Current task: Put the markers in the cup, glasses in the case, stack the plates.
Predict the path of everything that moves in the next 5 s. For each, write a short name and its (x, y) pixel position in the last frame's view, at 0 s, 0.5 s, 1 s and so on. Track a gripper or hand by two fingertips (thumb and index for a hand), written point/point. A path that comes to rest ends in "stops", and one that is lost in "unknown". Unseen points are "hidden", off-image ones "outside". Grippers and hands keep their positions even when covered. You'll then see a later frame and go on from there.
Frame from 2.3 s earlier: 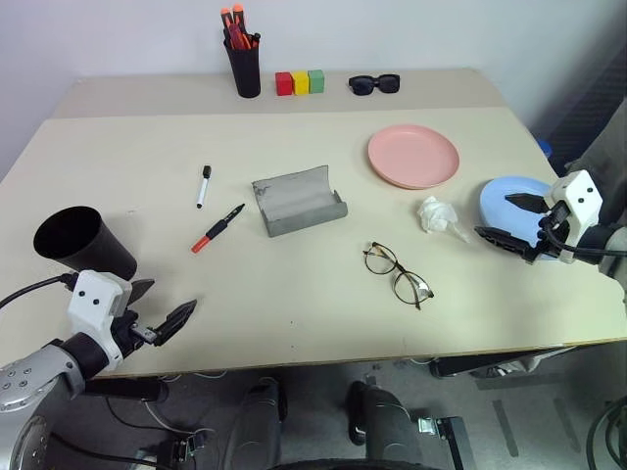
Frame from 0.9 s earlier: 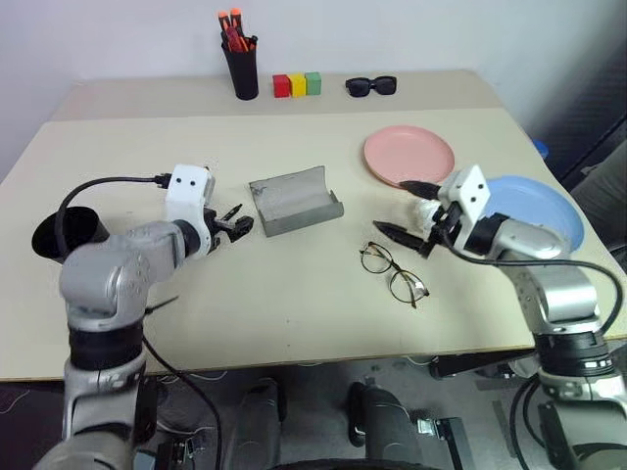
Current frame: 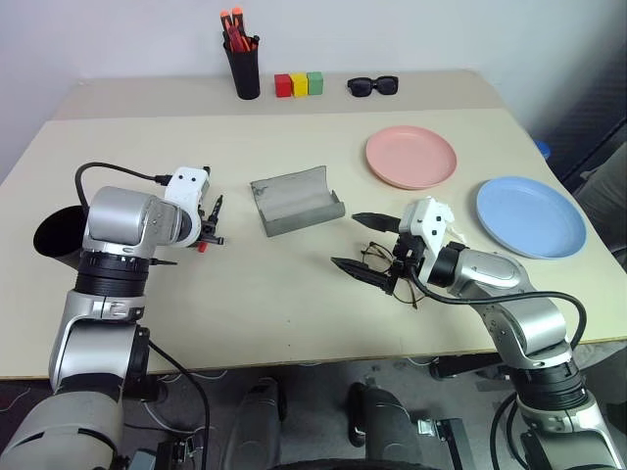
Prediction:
red and black marker: (211, 224) (119, 181) (27, 149) (35, 199) (40, 223) (39, 231) (39, 234) (39, 235) (34, 237) (31, 238) (30, 245)
white marker with black cap: (203, 186) (203, 186) (202, 186) (201, 186) (201, 186) (201, 186) (201, 186) (198, 187) (192, 186) stops
gray glasses case: (297, 201) (297, 201) (296, 201) (295, 201) (295, 201) (295, 201) (295, 201) (293, 201) (288, 200) stops
pink plate: (411, 157) (411, 157) (411, 157) (409, 157) (409, 157) (409, 157) (409, 157) (407, 155) (404, 152) stops
blue plate: (532, 217) (532, 217) (531, 217) (529, 217) (529, 217) (529, 217) (529, 217) (527, 215) (525, 212) stops
crumpled white tissue: (437, 217) (437, 217) (436, 217) (435, 216) (435, 216) (435, 216) (435, 216) (433, 215) (430, 212) stops
left gripper: (204, 222)/(215, 225) (110, 171)/(120, 171) (14, 131)/(24, 129) (31, 176)/(42, 173) (32, 192)/(59, 183) (14, 191)/(65, 175) (1, 169)/(58, 149) (0, 170)/(41, 145) (0, 184)/(37, 179) (3, 217)/(45, 231) (36, 237)/(64, 250)
right gripper: (330, 258)/(352, 215) (317, 250)/(339, 207) (303, 241)/(325, 197) (300, 241)/(320, 195) (298, 242)/(318, 196) (296, 244)/(317, 198) (295, 246)/(314, 200) (295, 248)/(314, 202) (294, 251)/(312, 204) (291, 252)/(308, 205) (289, 254)/(305, 206)

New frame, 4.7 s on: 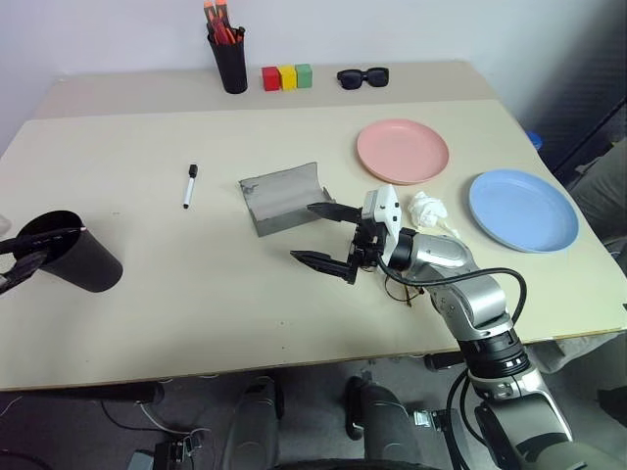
red and black marker: (31, 238) (29, 250) (22, 249) (15, 248) (14, 246) (16, 247) (19, 248) (18, 246) (37, 244) (31, 237) (17, 229)
left gripper: (5, 235)/(49, 252) (57, 239)/(74, 249) (46, 233)/(61, 241) (36, 228)/(47, 232) (33, 222)/(42, 226) (42, 225)/(51, 229) (51, 228)/(59, 233) (67, 226)/(74, 231) (52, 220)/(61, 226) (34, 203)/(38, 206) (17, 192)/(19, 193)
right gripper: (290, 253)/(307, 206) (289, 255)/(305, 207) (289, 253)/(304, 205) (288, 252)/(303, 203) (288, 252)/(302, 203) (287, 254)/(302, 205) (287, 256)/(301, 207) (287, 255)/(302, 205) (287, 255)/(302, 205) (286, 246)/(302, 196) (285, 234)/(302, 187)

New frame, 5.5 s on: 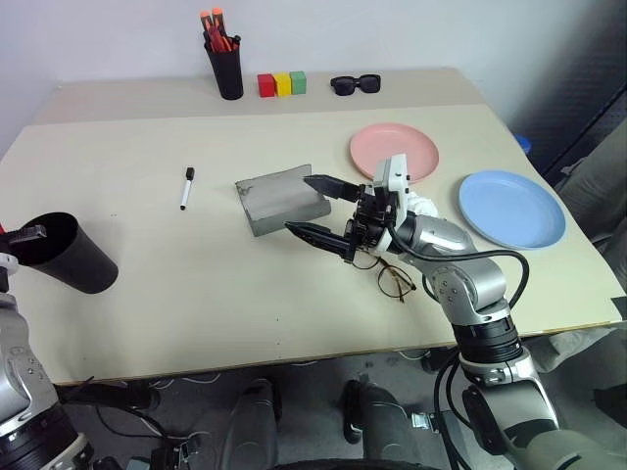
red and black marker: (3, 220) (25, 227) hidden hidden hidden hidden hidden hidden hidden hidden hidden
white marker with black cap: (186, 188) (186, 188) (188, 188) hidden hidden hidden (12, 24) hidden hidden (10, 211) hidden
left gripper: (0, 181)/(0, 179) (0, 171)/(1, 167) (0, 175)/(24, 164) (44, 163)/(91, 154) (105, 177)/(134, 172) (167, 191)/(177, 191) (49, 78)/(64, 76) (5, 148)/(8, 144) (0, 199)/(0, 195) (0, 218)/(8, 212) (0, 180)/(43, 162)
right gripper: (284, 223)/(303, 178) (283, 222)/(303, 177) (283, 223)/(303, 178) (285, 224)/(304, 178) (287, 222)/(307, 178) (289, 221)/(310, 177) (294, 231)/(315, 189) (288, 242)/(305, 196) (284, 241)/(300, 194) stops

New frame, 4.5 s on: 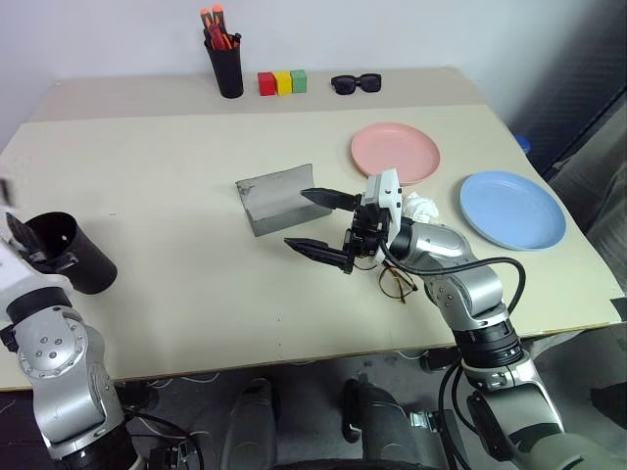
white marker with black cap: (10, 211) hidden (72, 245) (75, 242) (77, 242) (78, 241) (78, 241) (80, 240) (78, 242) (74, 245) (62, 252)
gray glasses case: (282, 200) (286, 199) (286, 199) (288, 200) (289, 216) (290, 254) (290, 256) (290, 256) (289, 256) (286, 256) (279, 258)
round-framed eyeglasses: (383, 269) (386, 270) (386, 270) (388, 271) (389, 271) (389, 271) (389, 271) (390, 271) (394, 264) (355, 258) (266, 244)
left gripper: (0, 218)/(8, 212) (0, 180)/(43, 162) (221, 192)/(263, 203) (272, 205)/(291, 226) (277, 232)/(282, 240) (267, 274)/(271, 281) (274, 238)/(281, 273) (252, 264)/(265, 304) (257, 279)/(271, 318) (232, 281)/(251, 315) (169, 287)/(198, 312)
right gripper: (284, 239)/(300, 192) (283, 239)/(300, 192) (336, 231)/(354, 188) (376, 245)/(398, 203) (383, 257)/(407, 218) (392, 273)/(411, 238) (387, 272)/(404, 237) (388, 272)/(409, 241) (391, 258)/(397, 254) (354, 251)/(360, 246) (265, 234)/(271, 228)
human hand: outside outside (611, 92)/(604, 102) (600, 100)/(594, 110) (589, 107)/(581, 116) (586, 108)/(578, 117) (583, 106)/(575, 116) (583, 106)/(575, 115) (580, 106)/(572, 115) (574, 104)/(566, 113) (561, 100)/(554, 108)

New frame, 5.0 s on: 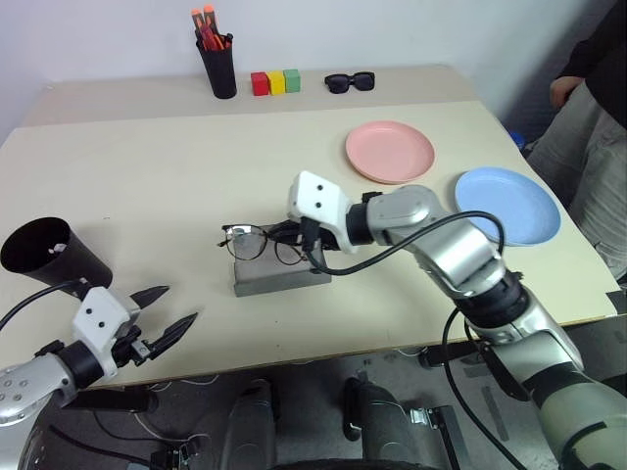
white marker with black cap: (62, 252) (57, 255) (57, 255) (71, 246) (73, 245) (74, 245) (69, 247) (63, 251) (57, 255) stops
gray glasses case: (279, 258) (277, 259) (277, 259) (285, 258) (286, 262) (289, 270) (286, 272) (283, 272) stops
round-framed eyeglasses: (266, 244) (279, 256) (277, 266) (285, 265) hidden hidden hidden hidden hidden hidden hidden
pink plate: (390, 152) (388, 151) (388, 151) (398, 153) (399, 154) (399, 154) (400, 154) stops
left gripper: (169, 287)/(198, 312) (168, 290)/(199, 316) (176, 274)/(207, 300) (257, 190)/(266, 198) (278, 212)/(282, 216) (277, 259)/(280, 264) (277, 261)/(280, 266) (274, 260)/(277, 265) (271, 260)/(274, 265) (272, 256)/(274, 261) (273, 250)/(276, 255)
right gripper: (265, 234)/(271, 228) (277, 247)/(282, 241) (277, 258)/(283, 225) (325, 254)/(333, 219) (366, 239)/(378, 208) (384, 217)/(400, 190) (389, 194)/(410, 170) (387, 188)/(412, 166) (384, 183)/(415, 162) (391, 180)/(411, 165) (397, 179)/(404, 170)
human hand: (561, 100)/(554, 108) (560, 97)/(553, 105) (563, 96)/(555, 104) (576, 104)/(569, 112) (577, 104)/(569, 113) (578, 105)/(570, 113) (575, 102)/(567, 110) (569, 99)/(561, 108) (563, 97)/(556, 105) stops

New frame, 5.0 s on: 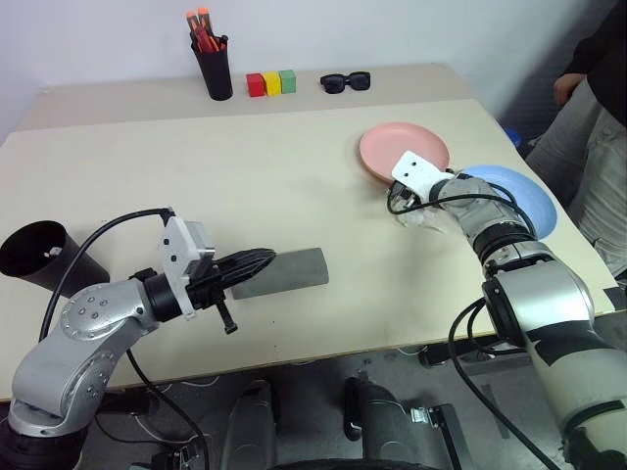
white marker with black cap: (56, 256) (56, 256) (56, 256) (63, 253) (73, 249) stops
pink plate: (405, 153) (428, 148) (409, 146) (454, 156) (509, 183) (536, 203) (523, 210) (526, 210) stops
blue plate: (504, 204) (511, 210) (511, 210) (516, 212) (523, 215) stops
crumpled white tissue: (415, 211) (415, 211) (415, 211) (419, 212) (422, 213) (423, 213) (422, 213) (427, 209) (433, 203) (492, 213) (519, 217)
left gripper: (273, 250)/(276, 255) (273, 248)/(276, 253) (273, 249)/(276, 254) (299, 248)/(302, 253) (331, 248)/(334, 253) (326, 245)/(329, 250) (315, 243)/(318, 248) (306, 240)/(309, 245) (304, 238)/(307, 243) (310, 237)/(313, 242) (311, 240)/(313, 245)
right gripper: (397, 179)/(404, 170) (398, 177)/(405, 169) (399, 172)/(406, 164) (443, 187)/(449, 179) (495, 215)/(500, 208) (499, 230)/(514, 212) (475, 227)/(506, 191) (441, 215)/(466, 192) (428, 209)/(443, 199) (480, 216)/(498, 204) (500, 217)/(526, 204)

